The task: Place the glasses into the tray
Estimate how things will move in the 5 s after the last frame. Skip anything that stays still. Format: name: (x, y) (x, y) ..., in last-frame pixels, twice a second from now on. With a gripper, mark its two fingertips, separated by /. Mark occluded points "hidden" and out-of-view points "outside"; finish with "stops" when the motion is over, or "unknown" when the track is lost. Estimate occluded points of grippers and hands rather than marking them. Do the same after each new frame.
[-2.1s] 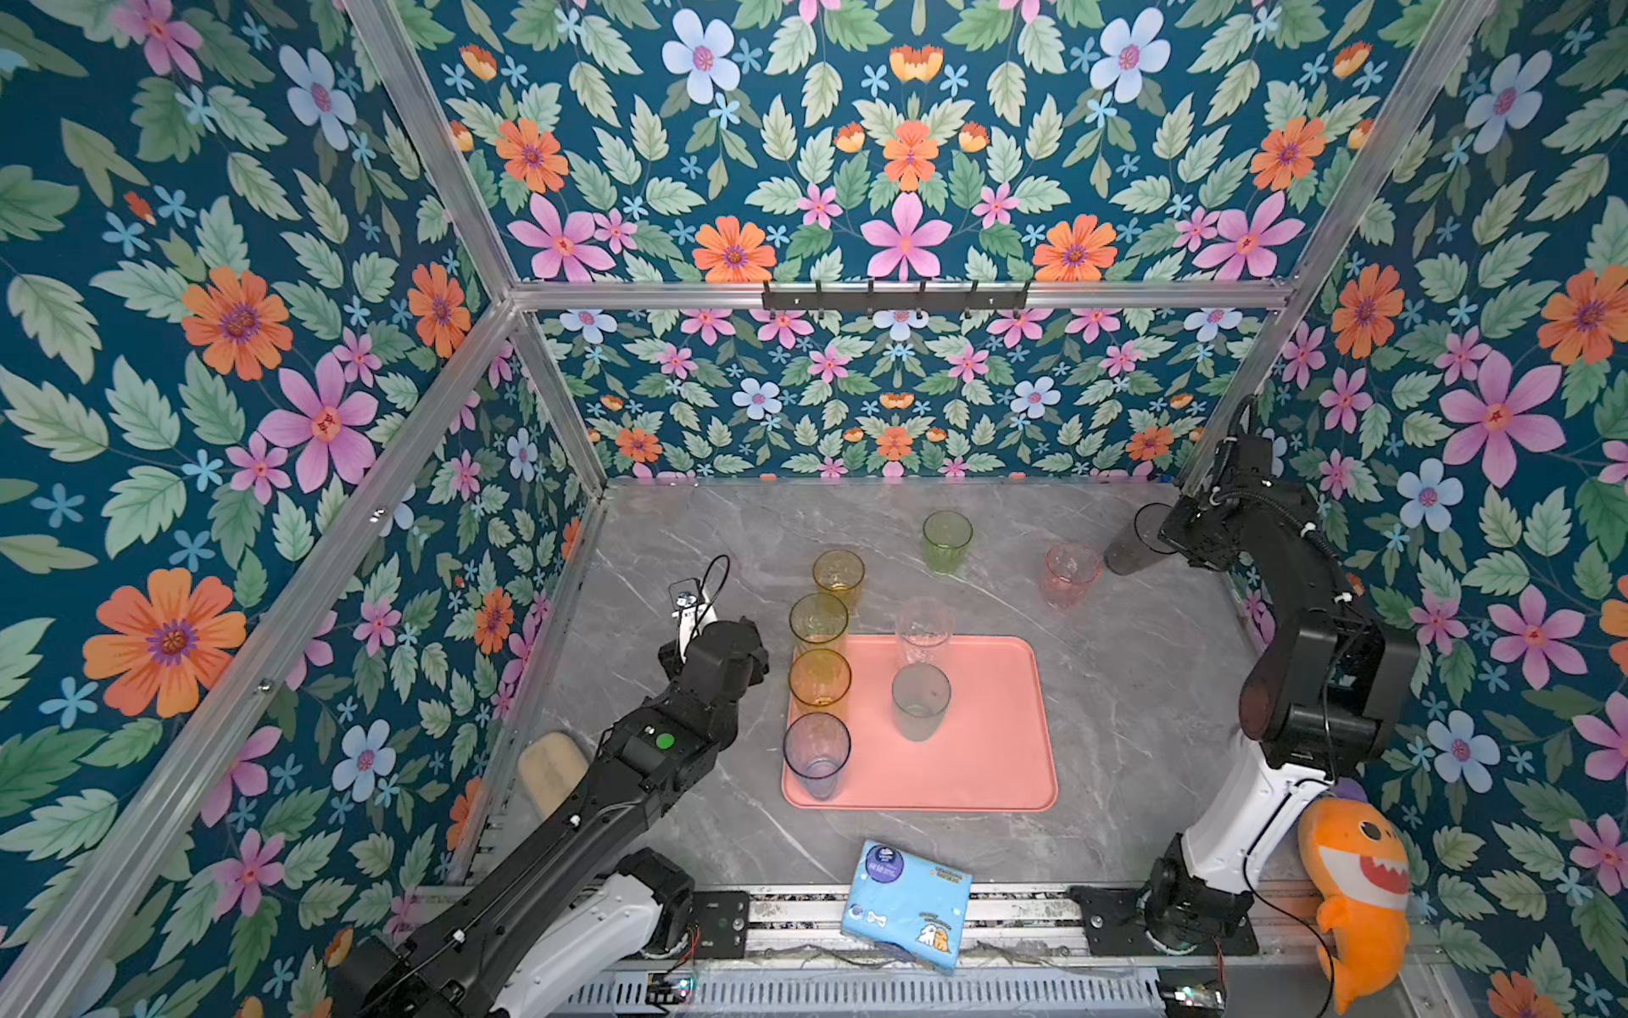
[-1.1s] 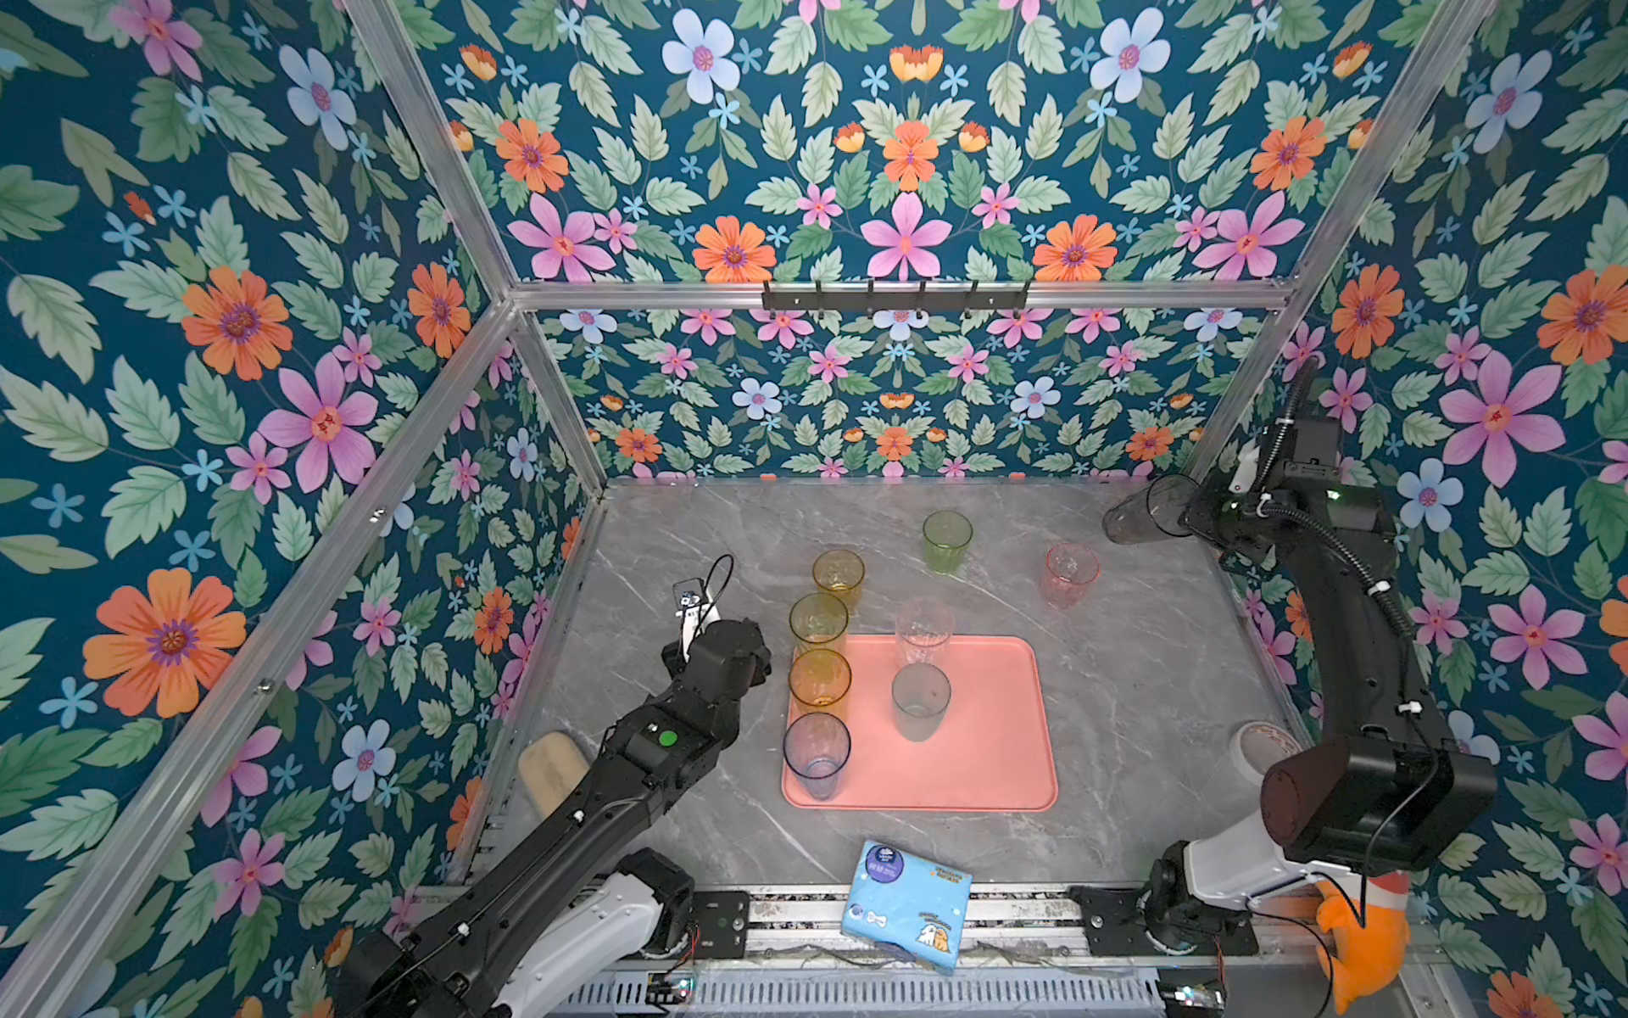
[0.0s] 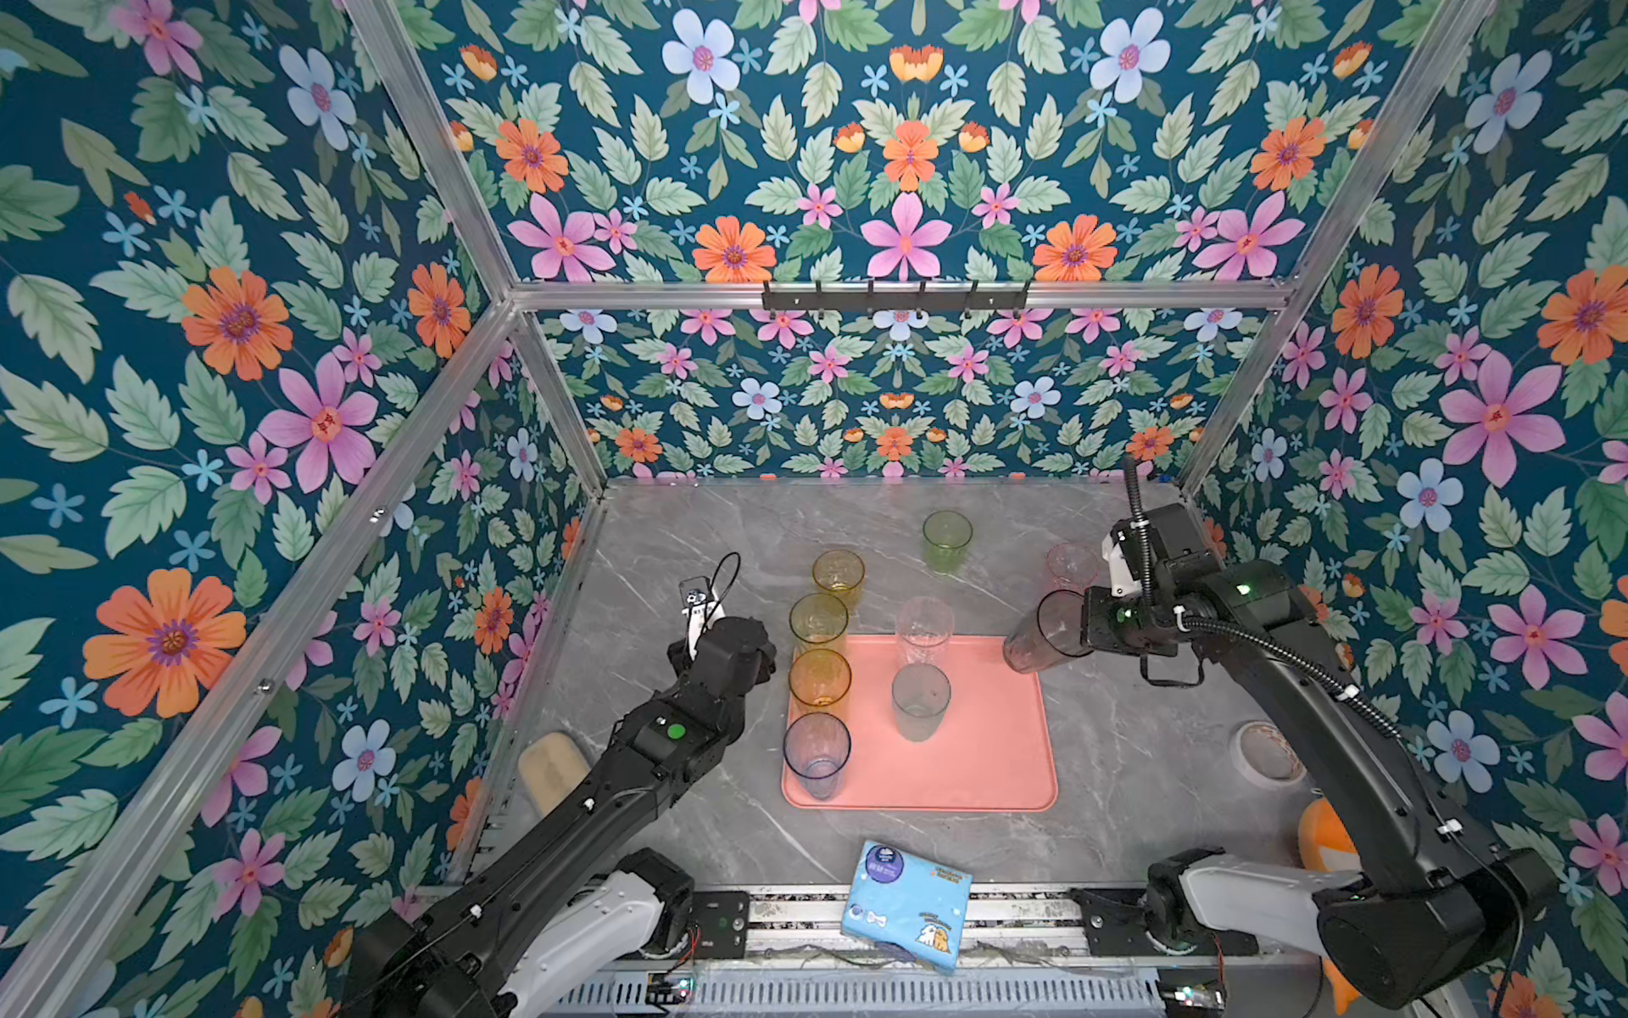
dark smoky glass: (1051, 631) (1029, 680) (1015, 724) (993, 749) (963, 755) (945, 757) (937, 757) stops
right gripper: (1084, 626)/(1091, 626) (1054, 673)/(1062, 671) (1033, 716)/(1041, 713) (1009, 738)/(1017, 735) (980, 742)/(988, 739) (962, 742)/(969, 740) (952, 742)/(959, 739) (947, 744)/(956, 739) (941, 745)/(954, 737) (946, 735)/(962, 726) (963, 697)/(979, 690)

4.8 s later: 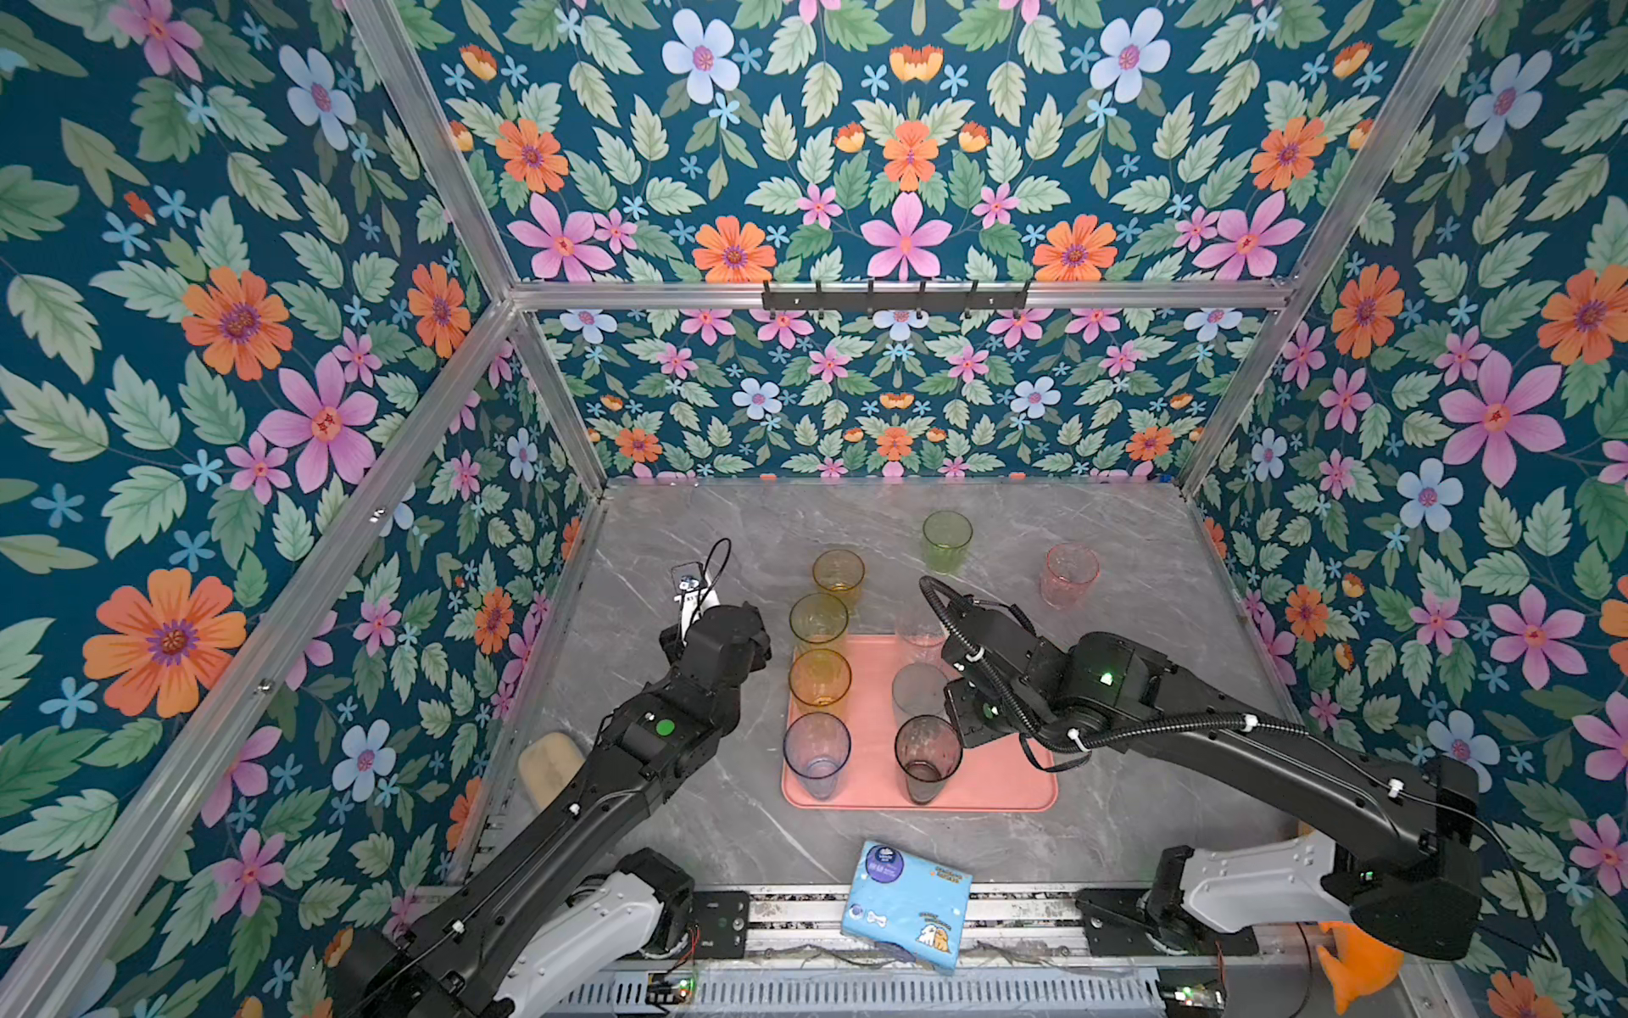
right gripper: (954, 720)/(969, 713) (977, 662)/(995, 657) (961, 578)/(979, 575) (921, 534)/(939, 532) (890, 532)/(908, 530) (871, 543)/(888, 540) (852, 555)/(870, 552) stops

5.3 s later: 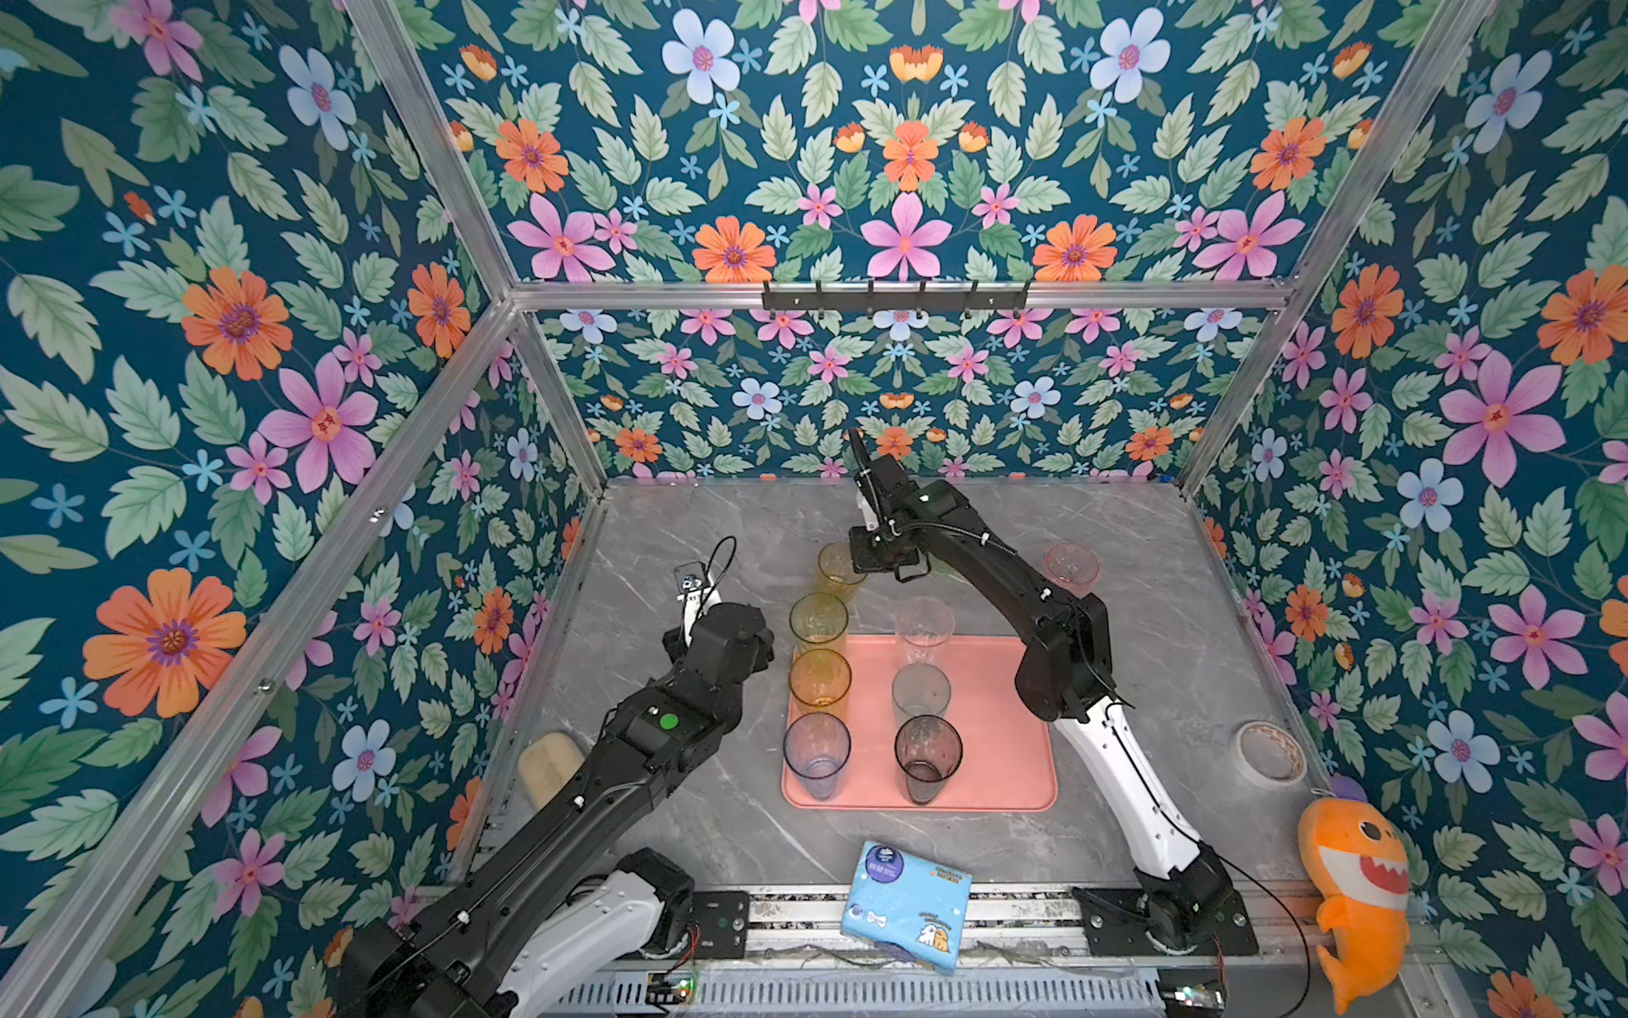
amber glass: (842, 573) (852, 542) (883, 517) (928, 519) (959, 537) (989, 570) (1002, 616) (1003, 639) (996, 647) stops
right gripper: (857, 562)/(865, 560) (870, 534)/(878, 534) (900, 512)/(908, 512) (944, 512)/(951, 512) (974, 529)/(982, 529) (1005, 563)/(1012, 563) (1019, 610)/(1027, 610) (1020, 633)/(1028, 633) (1012, 640)/(1020, 640) stops

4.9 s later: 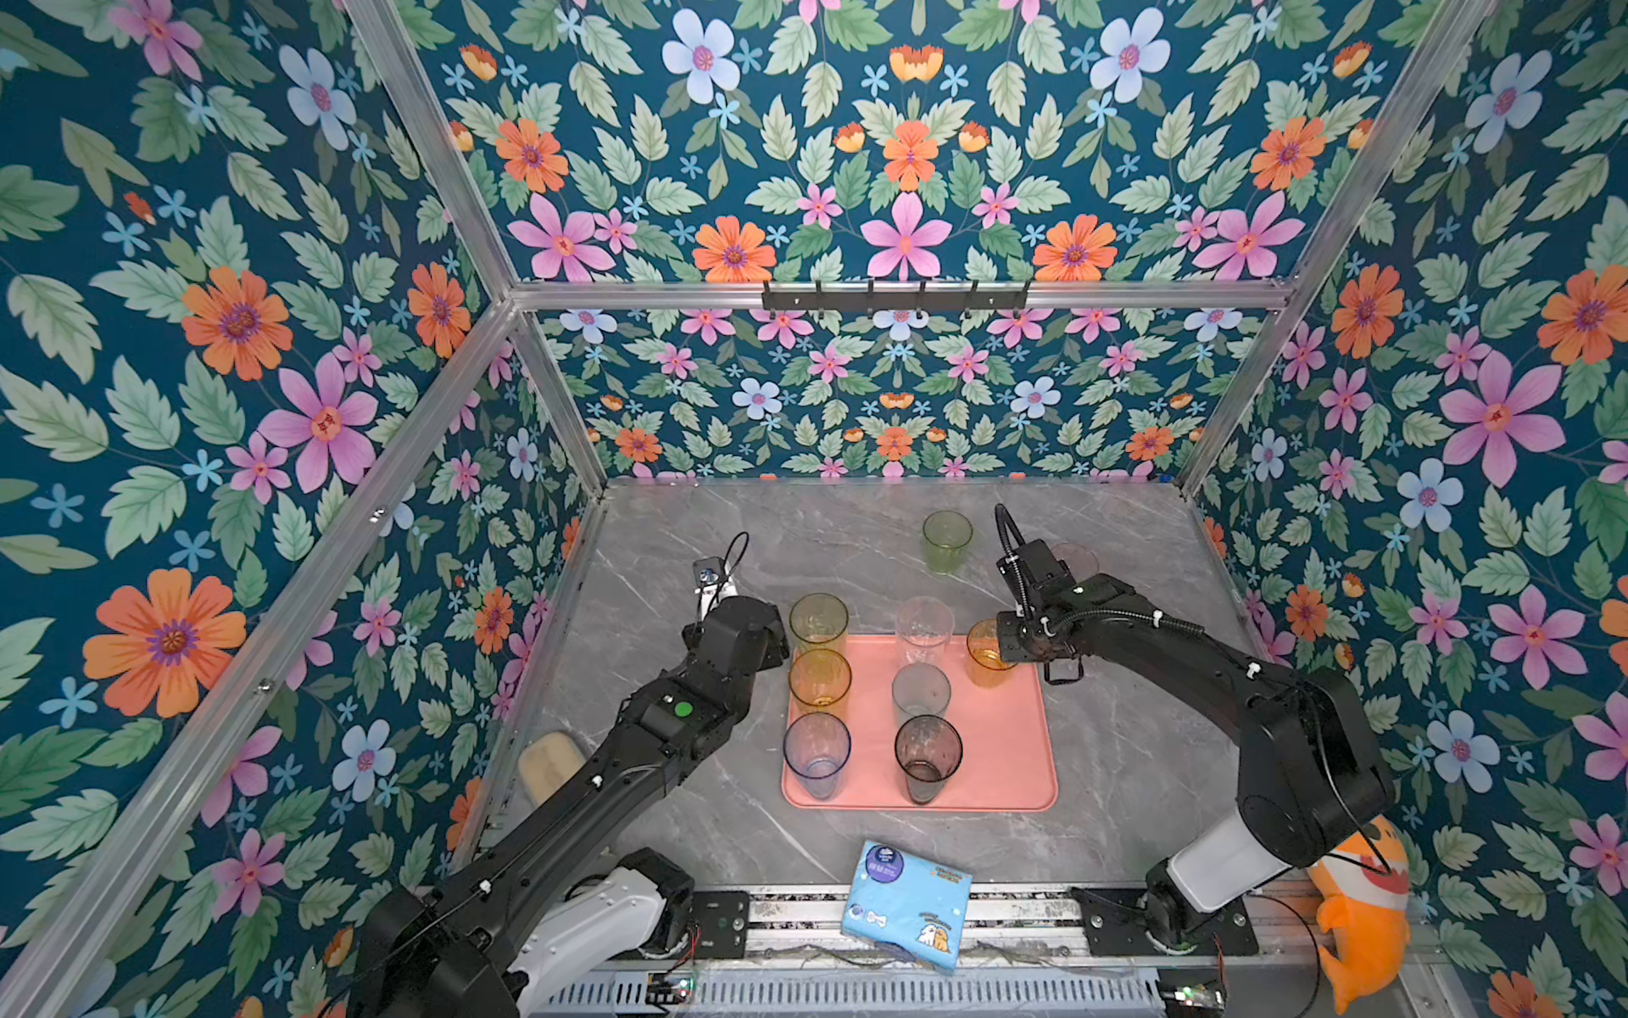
right gripper: (1005, 644)/(1017, 644) (1001, 637)/(1016, 637) (1000, 611)/(1015, 611) (989, 571)/(1004, 571) (976, 541)/(991, 541) (967, 527)/(982, 527) (959, 527)/(974, 527) stops

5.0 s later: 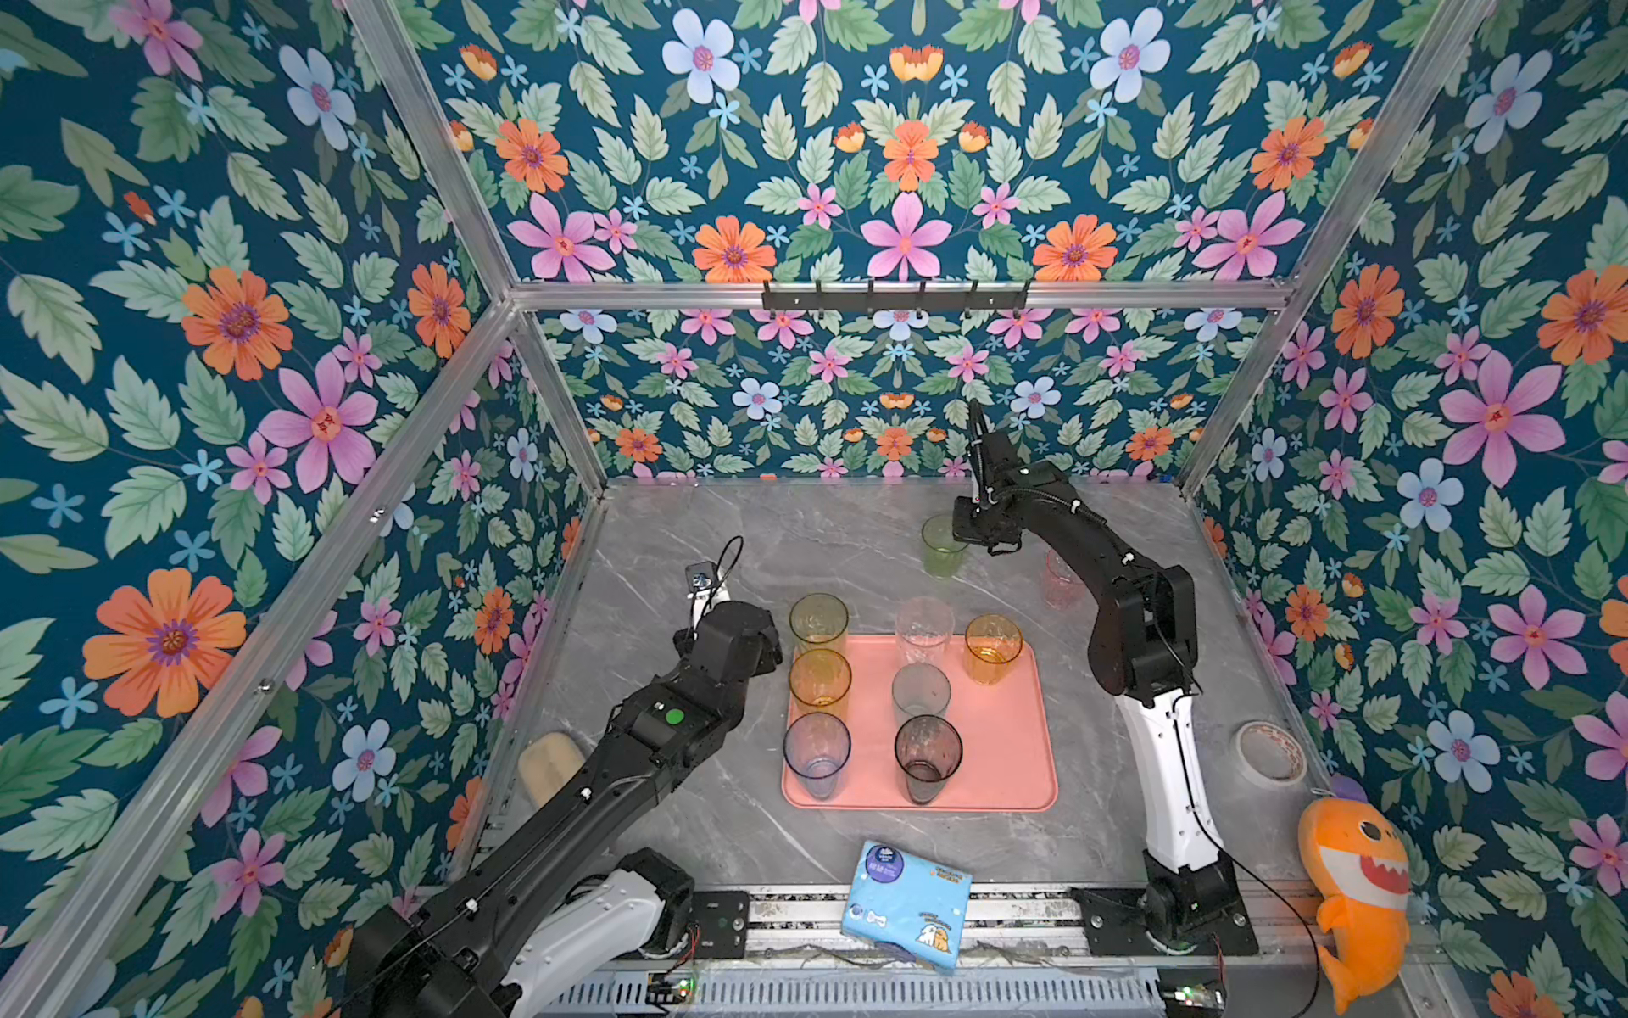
green glass: (946, 542) (951, 534) (959, 525) (989, 525) (1028, 552) (1048, 606) (1038, 657) (1029, 677) (1019, 697) (1010, 718) (1006, 715)
right gripper: (959, 534)/(967, 534) (965, 526)/(972, 526) (975, 518)/(983, 518) (1008, 520)/(1016, 520) (1051, 547)/(1058, 547) (1071, 601)/(1079, 601) (1063, 652)/(1071, 652) (1051, 672)/(1059, 672) (1039, 692)/(1047, 692) (1028, 713)/(1035, 713) (1024, 710)/(1032, 710)

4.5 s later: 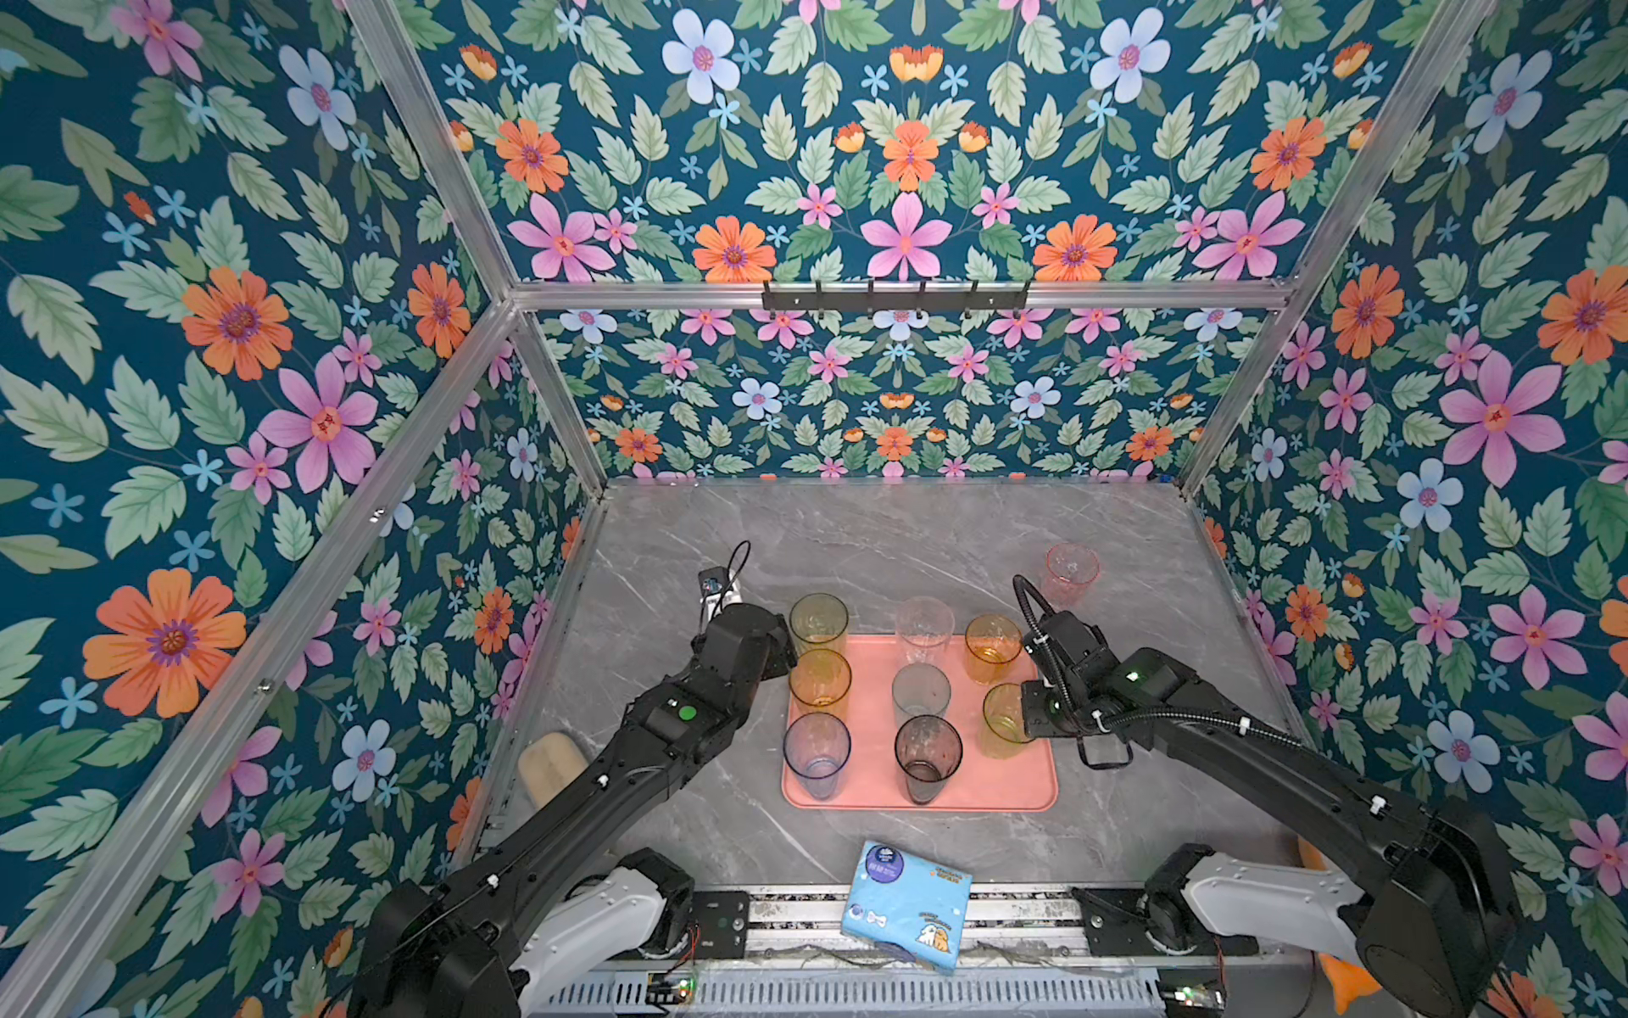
right gripper: (1028, 713)/(1035, 713) (1024, 710)/(1032, 710) (1021, 708)/(1028, 708) (1018, 708)/(1026, 708) (1016, 706)/(1023, 706) (1013, 702)/(1021, 702) (1007, 700)/(1023, 697) (1007, 700)/(1023, 697) (1023, 669)/(1038, 669) (1059, 605)/(1074, 609) (1083, 563)/(1098, 570)

